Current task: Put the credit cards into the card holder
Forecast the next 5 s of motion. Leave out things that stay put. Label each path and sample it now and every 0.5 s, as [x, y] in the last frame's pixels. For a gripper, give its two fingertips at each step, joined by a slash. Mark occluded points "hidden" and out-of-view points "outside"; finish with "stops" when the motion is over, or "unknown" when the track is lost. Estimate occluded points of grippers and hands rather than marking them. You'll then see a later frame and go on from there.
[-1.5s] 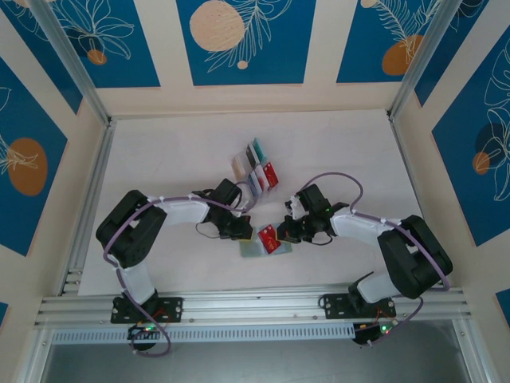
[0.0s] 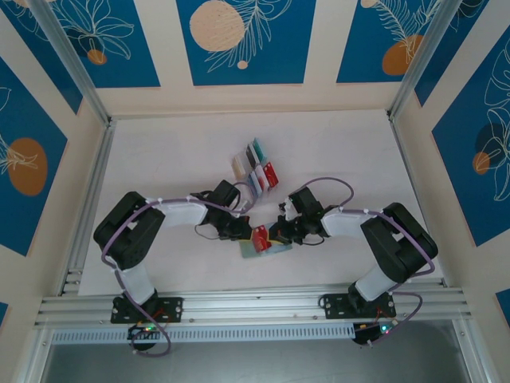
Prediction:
robot's left gripper: [251, 240]/[251, 240] [246, 239]/[246, 239] [242, 247]/[242, 247] stops
robot's right gripper: [268, 239]/[268, 239] [267, 239]/[267, 239] [265, 240]/[266, 240] [259, 242]/[259, 242] [257, 238]/[264, 240] [269, 233]/[276, 234] [266, 225]/[274, 224] [268, 229]/[274, 228] [270, 229]/[270, 229] [261, 229]/[262, 229] [244, 239]/[254, 239]

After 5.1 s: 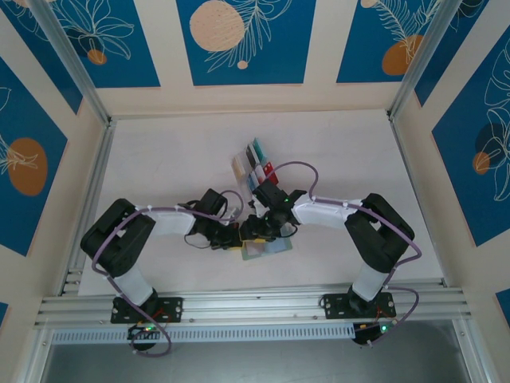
robot's left gripper: [244, 248]/[244, 248] [241, 246]/[241, 246] [232, 239]/[232, 239] [218, 233]/[220, 232] [232, 206]/[234, 205] [250, 180]/[252, 179] [253, 178]/[254, 177] [256, 172]/[257, 171] [259, 172]/[260, 171] stops
robot's right gripper: [243, 240]/[253, 240] [243, 236]/[252, 237] [247, 244]/[250, 244] [243, 224]/[251, 223] [272, 177]/[285, 179] [267, 173]/[277, 176] [259, 171]/[267, 173] [258, 174]/[267, 176] [259, 173]/[266, 175] [259, 171]/[264, 173] [260, 171]/[263, 171]

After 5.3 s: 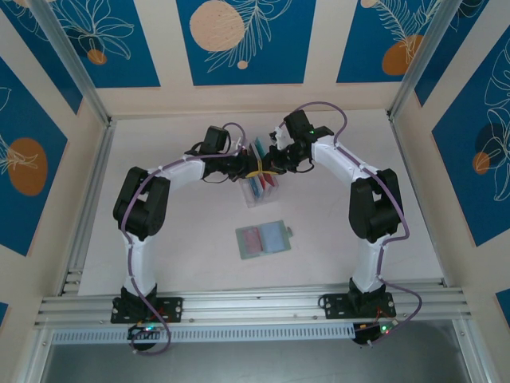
robot's right gripper: [261, 171]/[262, 171] [260, 171]/[264, 172] [260, 170]/[268, 172] [264, 167]/[272, 168] [264, 165]/[272, 167] [260, 171]/[269, 173] [260, 171]/[266, 172] [261, 171]/[266, 172] stops

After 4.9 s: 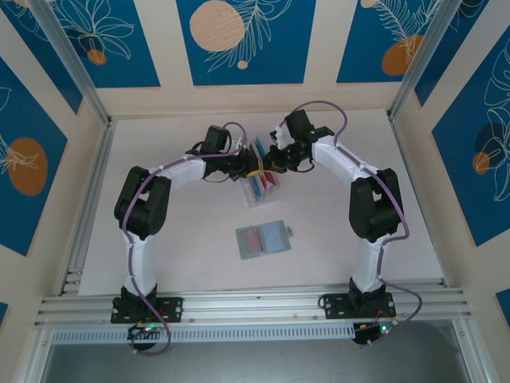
robot's right gripper: [262, 170]/[263, 170] [260, 172]/[266, 173] [261, 167]/[271, 168] [258, 172]/[269, 173] [256, 174]/[268, 175] [259, 174]/[267, 175] [258, 173]/[265, 174] [259, 173]/[265, 174] [262, 173]/[265, 173] [270, 170]/[270, 170] [277, 168]/[277, 168]

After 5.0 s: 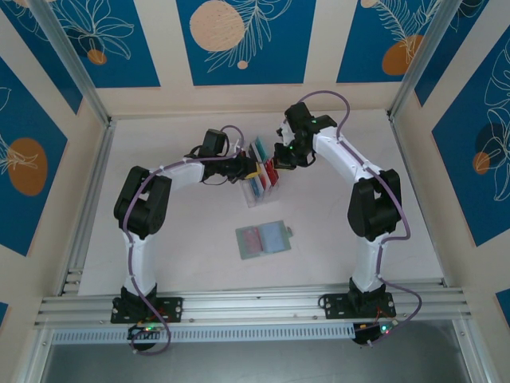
red credit card: [273, 170] [278, 154] [276, 181] [272, 210] [267, 228] [266, 235] [266, 238] [268, 238] [268, 240] [266, 241] [264, 235]
robot's left gripper: [261, 172]/[261, 172] [259, 171]/[259, 171] [248, 172]/[248, 172] [252, 225]/[252, 224] [249, 236]/[250, 236] stops
robot's right gripper: [276, 168]/[277, 168] [283, 151]/[283, 151] [288, 167]/[288, 167] [278, 217]/[278, 217] [273, 224]/[274, 225] [272, 232]/[272, 232] [273, 233]/[273, 233] [276, 236]/[276, 236] [278, 236]/[278, 236] [275, 239]/[275, 239] [272, 233]/[272, 233]

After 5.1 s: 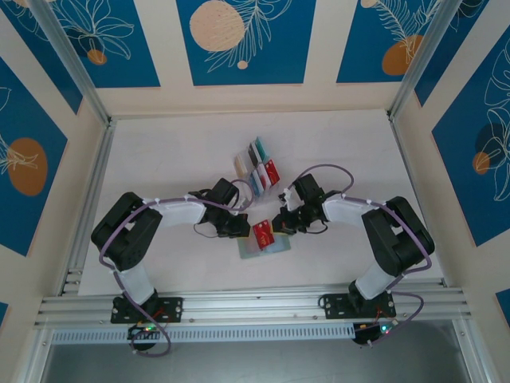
red credit card: [264, 234] [265, 233] [263, 234] [261, 235] [260, 237] [261, 238] [258, 239] [255, 239] stops
robot's left gripper: [249, 237]/[249, 237] [249, 237]/[249, 237] [249, 237]/[249, 237] [249, 237]/[249, 237] [243, 235]/[244, 235] [244, 240]/[244, 239] [244, 240]/[245, 240] [245, 240]/[245, 240] [238, 226]/[239, 225] [238, 230]/[240, 229] [242, 241]/[243, 241]
robot's right gripper: [272, 231]/[272, 231] [274, 231]/[274, 231] [271, 233]/[271, 234] [269, 234]/[269, 234] [269, 235]/[269, 235] [271, 238]/[271, 238] [266, 237]/[266, 237] [262, 240]/[262, 240] [259, 236]/[265, 237] [269, 225]/[275, 225] [269, 229]/[277, 228]

